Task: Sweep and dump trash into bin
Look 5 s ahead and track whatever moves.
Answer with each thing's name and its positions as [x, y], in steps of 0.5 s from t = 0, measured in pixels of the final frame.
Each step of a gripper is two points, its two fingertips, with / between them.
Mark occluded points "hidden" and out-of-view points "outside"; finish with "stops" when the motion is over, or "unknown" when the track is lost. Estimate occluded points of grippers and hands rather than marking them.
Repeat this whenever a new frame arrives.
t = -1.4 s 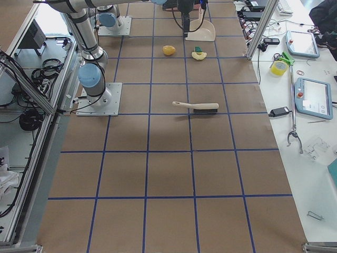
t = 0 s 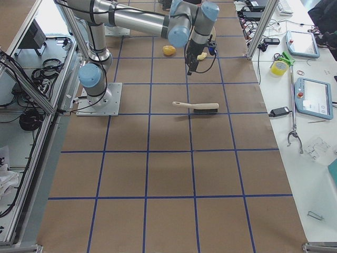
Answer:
beige hand brush with black bristles: [199, 108] [199, 108] [199, 108] [199, 108] [203, 100] [207, 91] [209, 82] [203, 71] [199, 61] [197, 56] [198, 48]
pale yellow curved food piece: [199, 56] [199, 56] [199, 56] [199, 56] hidden hidden hidden hidden [199, 56] [199, 53] [200, 45]
green and yellow sponge: hidden hidden hidden [198, 51] hidden hidden hidden hidden [198, 51] [198, 49] [200, 42]
robot's left gripper: outside outside [191, 1]/[203, 2] [194, 8]/[205, 9] [197, 13]/[207, 14] [198, 16]/[207, 18] [200, 18]/[204, 18] stops
robot's right gripper: [186, 63]/[188, 74] [189, 92]/[192, 103] [181, 99]/[183, 111] [180, 102]/[181, 110] [181, 105]/[181, 108] [188, 97]/[189, 101] [191, 76]/[192, 79] [185, 63]/[186, 65] [182, 58]/[182, 60] [183, 52]/[182, 54] [184, 44]/[183, 46]

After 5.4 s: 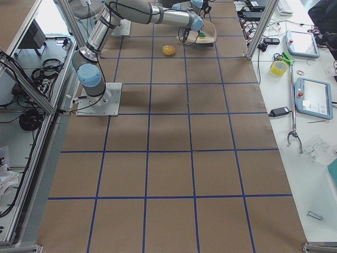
beige hand brush with black bristles: [199, 41] [198, 37] [197, 34] [187, 38] [178, 43] [170, 48] [165, 52] stops
beige dustpan: [202, 31] [202, 31] [202, 31] [196, 31] [190, 31] [183, 31] [178, 32] stops
pale yellow curved food piece: [201, 39] hidden hidden hidden [189, 34] [185, 35] [179, 35] stops
green and yellow sponge: [202, 36] hidden hidden hidden [195, 32] [191, 32] [185, 33] stops
robot's left gripper: [200, 19]/[204, 19] [200, 19]/[204, 19] [200, 18]/[204, 19] [200, 17]/[204, 17] [192, 18]/[196, 18] [182, 19]/[186, 20] [177, 20]/[180, 21] [175, 22]/[179, 23] [175, 23]/[179, 23] [178, 18]/[182, 18] [178, 19]/[181, 20]
robot's right gripper: [184, 39]/[184, 42] [183, 33]/[183, 36] [182, 34]/[182, 36] [180, 34]/[180, 37] [164, 40]/[164, 42] [152, 46]/[152, 48] [148, 50]/[147, 52] [146, 50]/[146, 52] [147, 49]/[146, 51] [148, 47]/[147, 49] [149, 47]/[148, 49]

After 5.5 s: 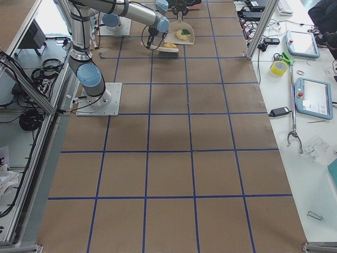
beige hand brush with black bristles: [164, 51] [166, 48] [169, 45] [172, 39] [173, 37] [173, 37] [175, 39] [179, 46] [187, 71] [196, 93] [204, 101]
beige dustpan: [180, 33] [180, 33] [180, 33] [180, 33] [182, 32] [184, 32] [186, 31] [189, 29] [191, 19] [192, 9] [187, 2]
orange potato-shaped lump: [170, 47] [173, 43] [176, 38] [182, 33] [185, 31] [187, 30] [189, 29] [191, 26] [194, 16] [196, 7] hidden
pale yellow curved food piece: [181, 36] [181, 36] [182, 36] [184, 35] [186, 35] [188, 35] [190, 34] [192, 32] [195, 22] [197, 13] [192, 3]
green and yellow sponge: [186, 33] [186, 33] [186, 34] [188, 33] [190, 33] [192, 32] [194, 32] [197, 29] [200, 19] [202, 12] hidden
robot's left gripper: [178, 20]/[182, 20] [178, 20]/[182, 21] [178, 21]/[182, 21] [178, 20]/[182, 21] [179, 20]/[183, 20] [182, 20]/[186, 20] [183, 19]/[187, 19] [185, 18]/[189, 18] [188, 10]/[193, 9] [188, 2]/[193, 2] outside
robot's right gripper: [149, 47]/[148, 49] [151, 46]/[150, 47] [155, 41]/[154, 43] [158, 35]/[157, 37] [158, 32]/[157, 34] [157, 35]/[156, 36] [159, 37]/[159, 39] [160, 49]/[161, 51] [165, 74]/[165, 77] [179, 94]/[180, 97] [186, 102]/[187, 105]

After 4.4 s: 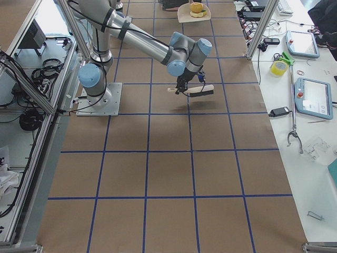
beige hand brush with black bristles: [194, 91] [202, 100] [205, 104] stops
beige dustpan: [193, 11] [188, 4] hidden hidden hidden hidden hidden hidden hidden hidden hidden
pale yellow curved food piece: [197, 14] [193, 4] hidden hidden hidden hidden hidden hidden hidden hidden hidden
robot's left gripper: [189, 3]/[193, 3] outside outside outside outside outside outside outside outside outside outside
robot's right gripper: [177, 92]/[177, 95] [186, 101]/[187, 104] [186, 106]/[186, 109] [185, 107]/[185, 110] [185, 107]/[186, 111] [186, 103]/[187, 112] [187, 101]/[188, 111] [187, 96]/[188, 107] [191, 77]/[192, 89] [186, 48]/[187, 59] [185, 31]/[185, 41]

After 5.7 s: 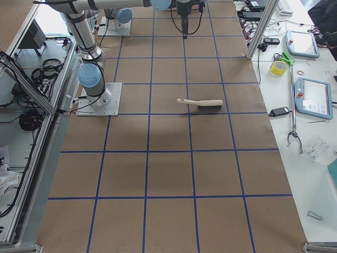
beige dustpan: hidden hidden hidden hidden [197, 8] [198, 16] [198, 22] [199, 27] [200, 30] stops
robot's left gripper: outside outside outside outside outside [197, 6]/[201, 7] [197, 13]/[201, 13] [198, 17]/[202, 17] [199, 19]/[203, 19] stops

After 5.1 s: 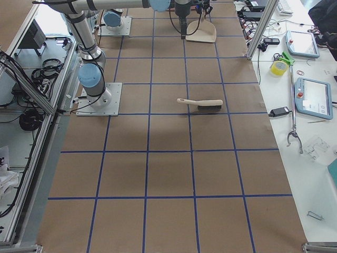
robot's left gripper: [201, 19]/[205, 19] [200, 20]/[204, 20] [200, 20]/[204, 20] [200, 19]/[204, 20] [198, 20]/[203, 20] [196, 15]/[207, 16] [196, 6]/[207, 8] outside/[203, 1] outside outside outside

